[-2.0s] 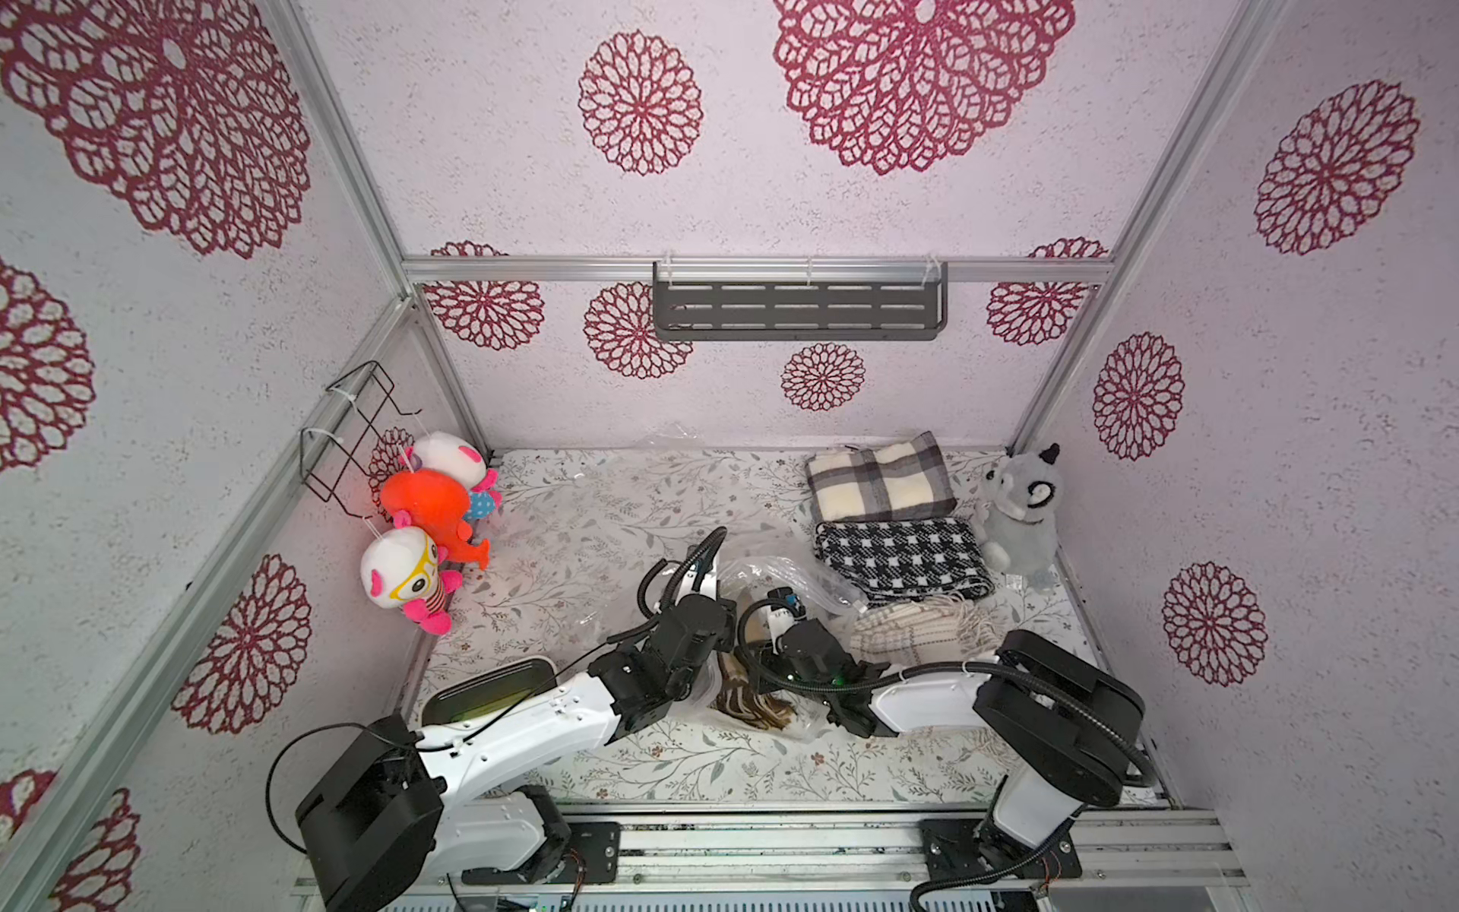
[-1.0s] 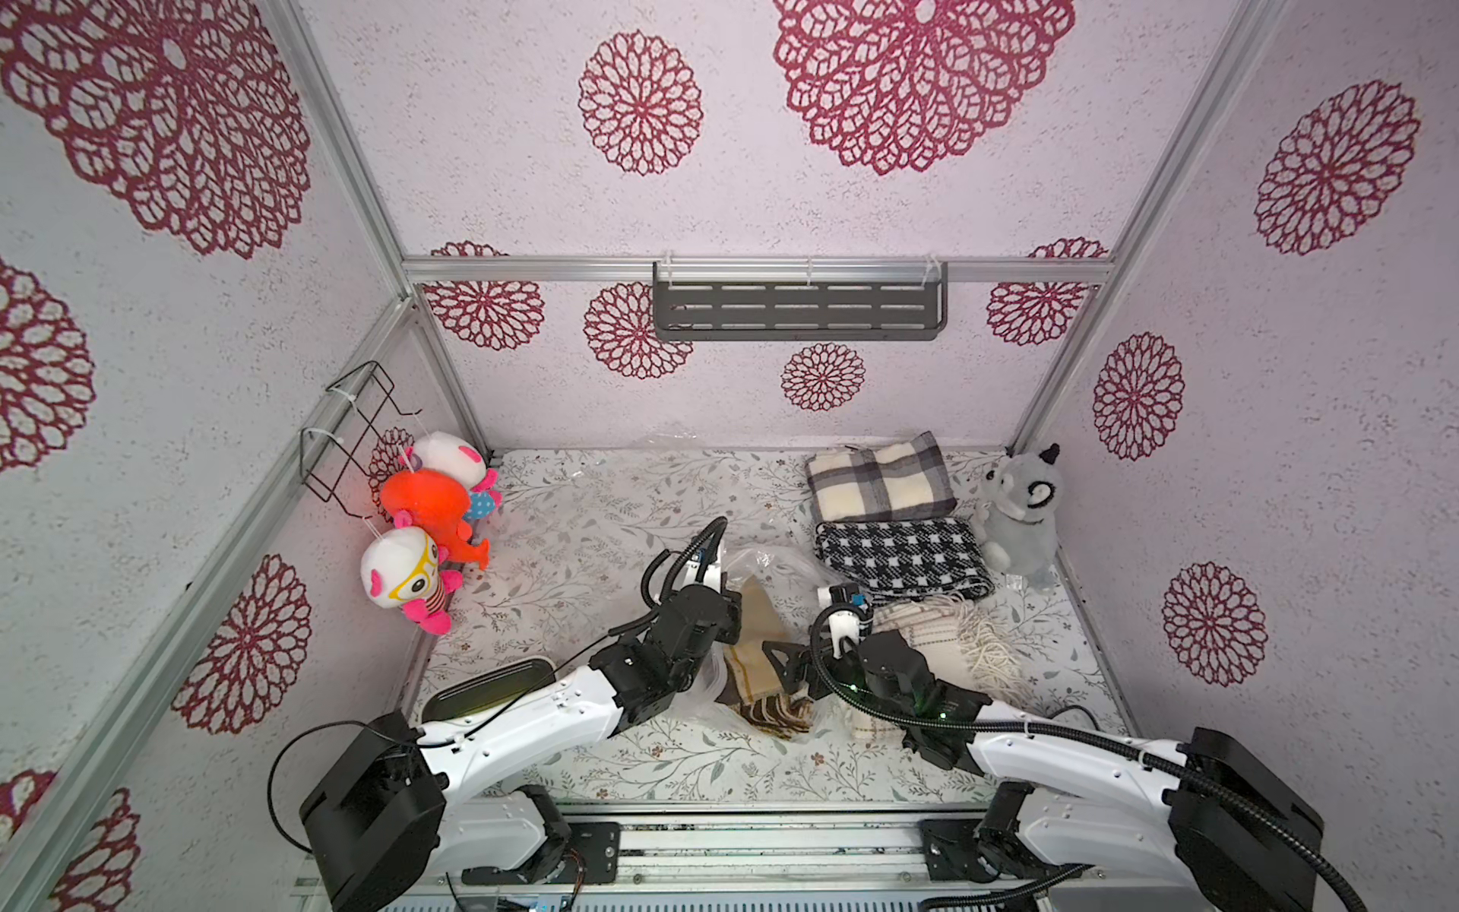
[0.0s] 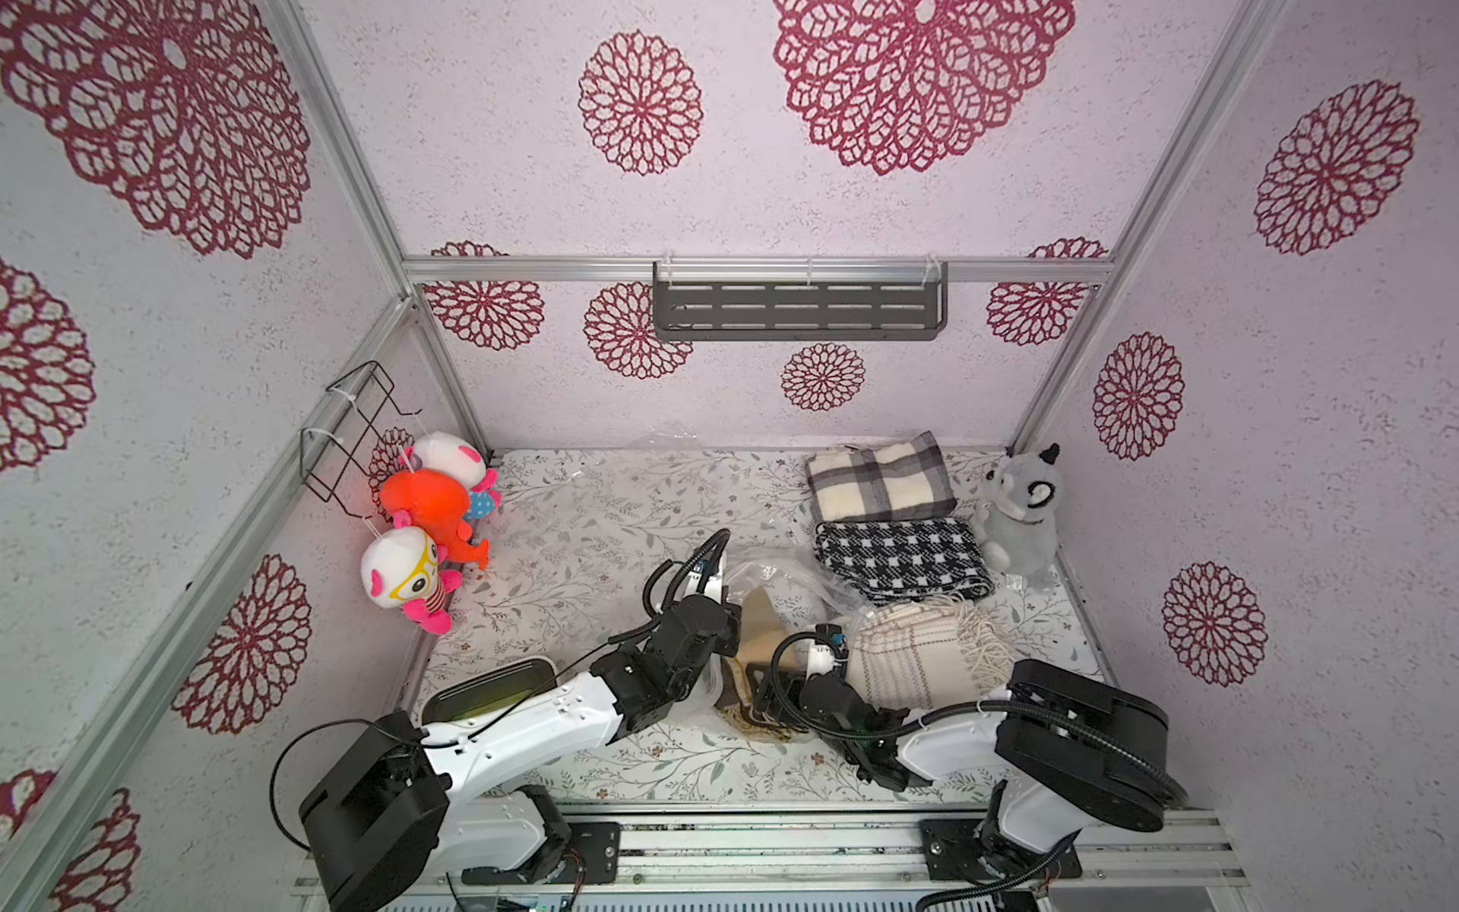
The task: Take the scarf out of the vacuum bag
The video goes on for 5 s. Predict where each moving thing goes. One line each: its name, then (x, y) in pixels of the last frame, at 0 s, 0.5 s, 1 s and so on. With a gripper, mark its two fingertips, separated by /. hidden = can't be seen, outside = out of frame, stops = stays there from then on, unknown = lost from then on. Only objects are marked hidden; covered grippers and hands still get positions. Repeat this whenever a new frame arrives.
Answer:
brown plaid scarf: (759, 666) (756, 667) (760, 669) (779, 667) (797, 658) (791, 615) (783, 568) (773, 497) (745, 454) (707, 486) (733, 492)
robot's left gripper: (725, 591)/(726, 592) (717, 593)/(719, 594) (714, 595)/(716, 596) (715, 599)/(716, 600) (699, 591)/(700, 591) (688, 580)/(690, 580) (682, 578)/(684, 578) (685, 585)/(687, 585) (674, 600)/(675, 600) stops
robot's right gripper: (750, 669)/(795, 675) (748, 666)/(763, 668) (754, 665)/(758, 664) (802, 663)/(806, 663) (825, 656)/(830, 655) (826, 607)/(831, 607) (817, 564)/(822, 563) (793, 486)/(798, 486) (756, 432)/(760, 432) (723, 465)/(726, 466) (771, 483)/(777, 486)

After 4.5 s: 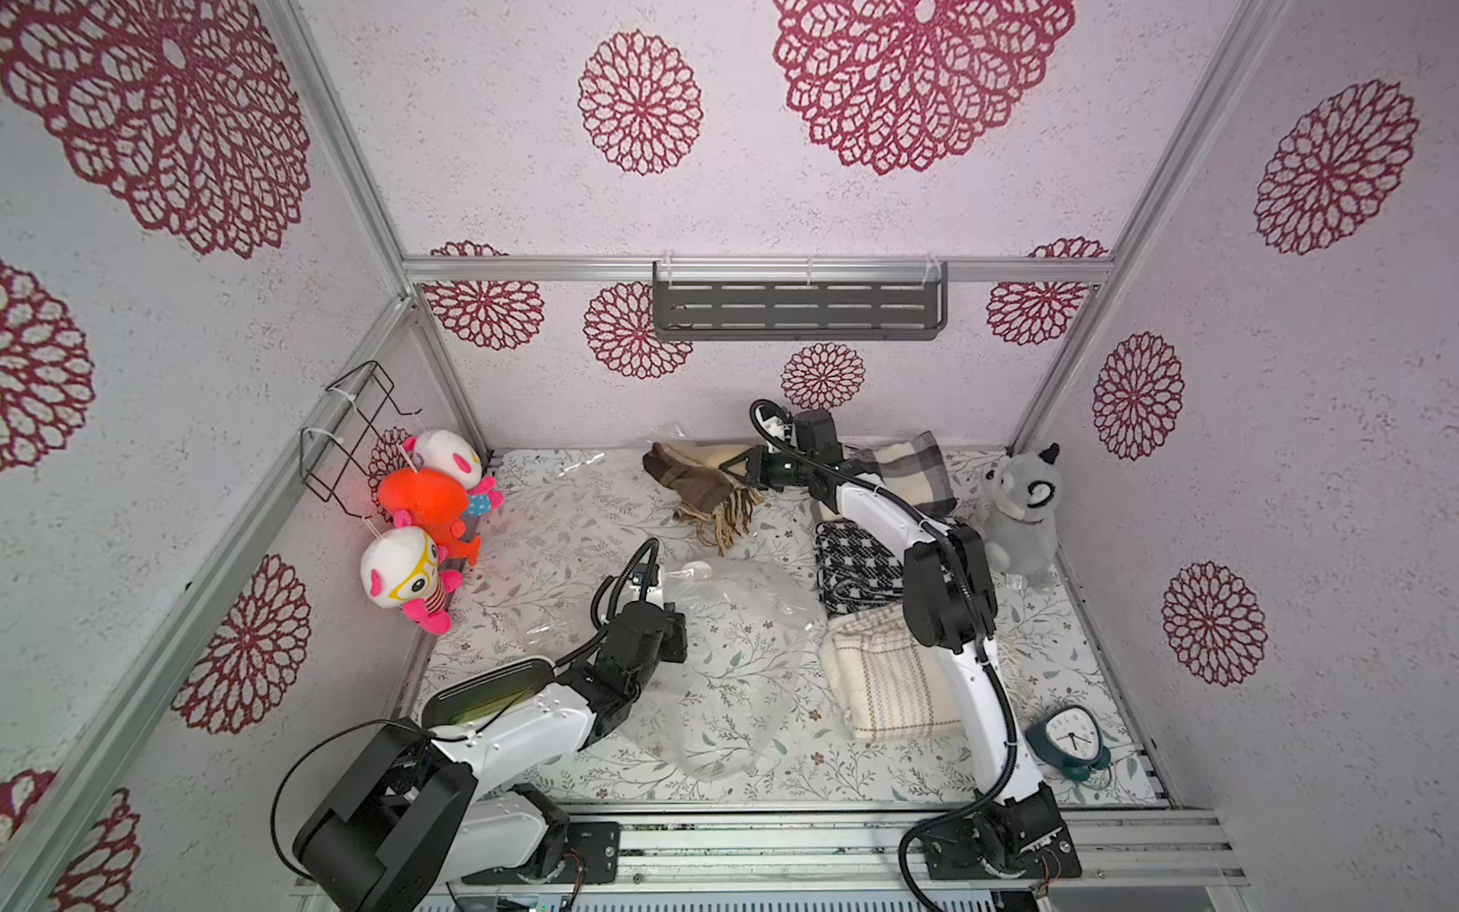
brown plaid scarf: (707, 486) (733, 492) (759, 499) (759, 502) (759, 504) (754, 512) (749, 530) (746, 538) (744, 538) (744, 527) (745, 511)
robot's left gripper: (672, 609)/(673, 609) (672, 608)/(674, 608) (665, 606)/(667, 607) (652, 592)/(654, 592) (645, 588)/(646, 588) (647, 588)/(649, 588) stops
robot's right gripper: (724, 465)/(726, 466) (771, 483)/(777, 486) (776, 502)/(802, 505) (754, 462)/(785, 461) (739, 462)/(762, 466) (723, 487)/(738, 488) (718, 540)/(729, 536) (717, 518)/(736, 508) (752, 577)/(774, 571) (751, 559)/(773, 557) (755, 538)/(778, 536)

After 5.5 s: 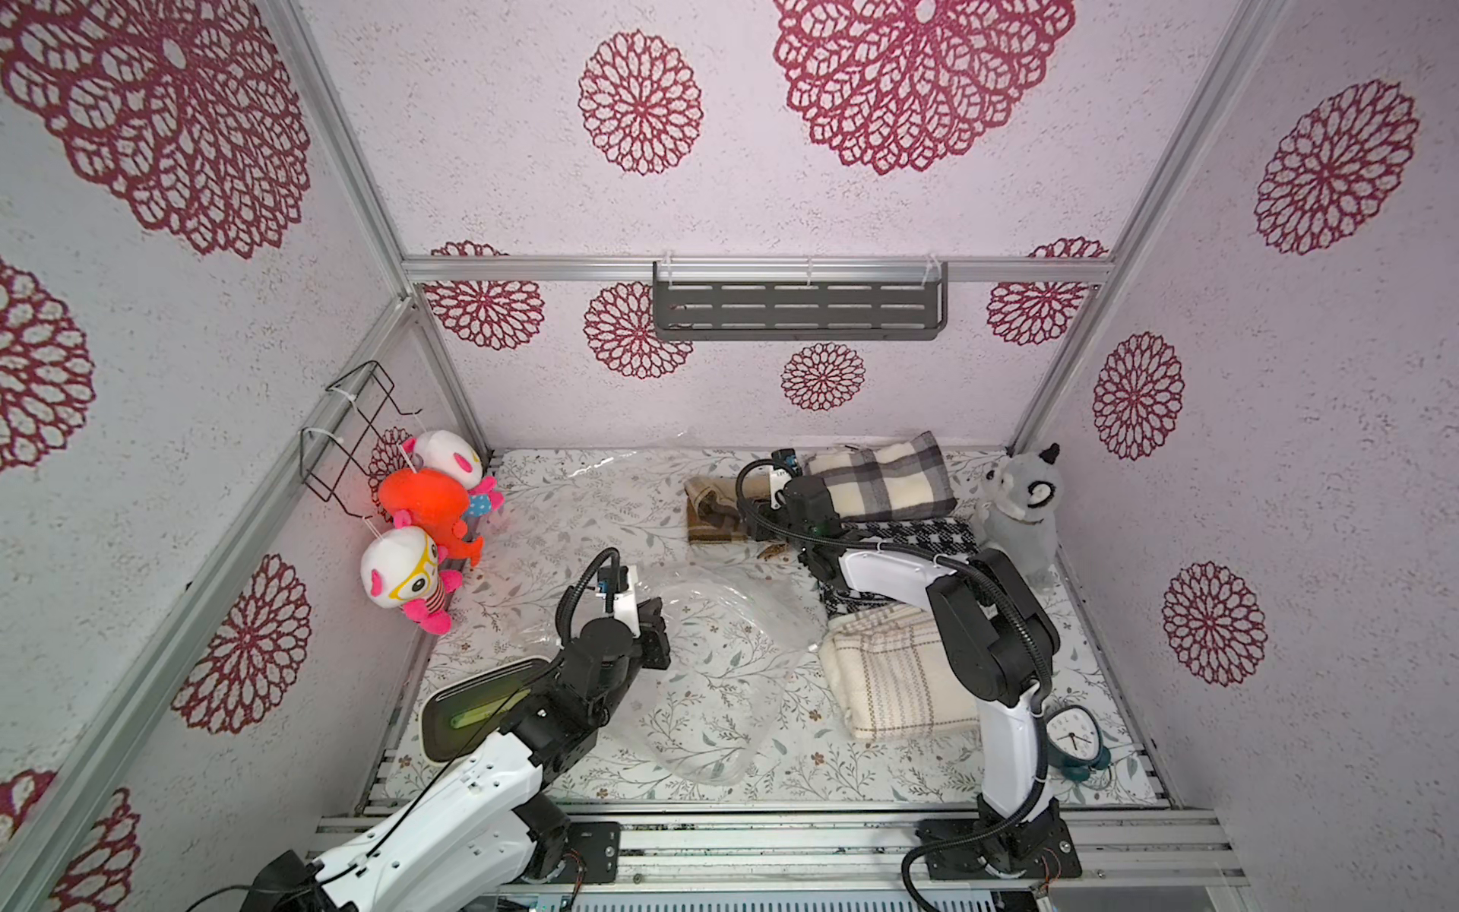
robot's left gripper: (659, 604)/(661, 604) (676, 630)/(721, 643) (643, 638)/(699, 649) (625, 640)/(678, 638) (616, 640)/(664, 633) (636, 612)/(685, 611) (691, 624)/(728, 631) (706, 668)/(734, 674) (697, 690)/(732, 697) (688, 662)/(717, 665) (693, 702)/(719, 706)
robot's right gripper: (740, 501)/(765, 498) (771, 526)/(799, 520) (770, 655)/(795, 646) (805, 685)/(829, 680) (797, 648)/(804, 646) (779, 607)/(799, 599) (800, 616)/(836, 602) (709, 569)/(733, 560) (717, 647)/(738, 637) (742, 649)/(765, 641) (757, 635)/(781, 630)

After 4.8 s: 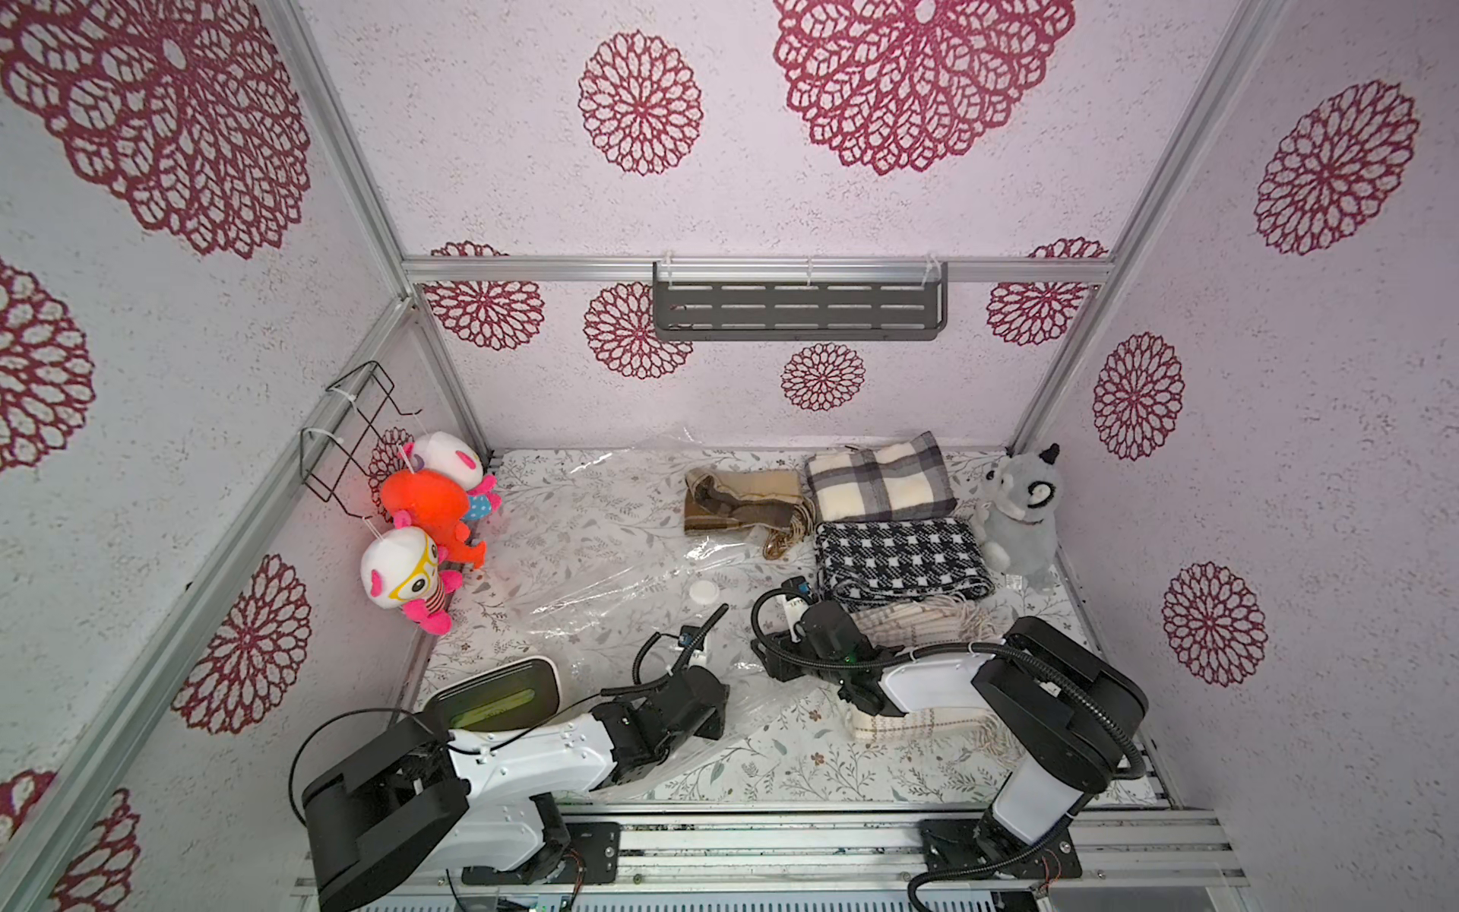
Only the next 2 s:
robot's left gripper: (702, 688)/(728, 692) (678, 686)/(720, 692) (614, 550)/(679, 543) (534, 576)/(594, 569) (495, 574)/(553, 559)
robot's right gripper: (753, 644)/(776, 638) (749, 616)/(777, 608) (872, 495)/(924, 502) (960, 574)/(1022, 589) (954, 586)/(1013, 599)

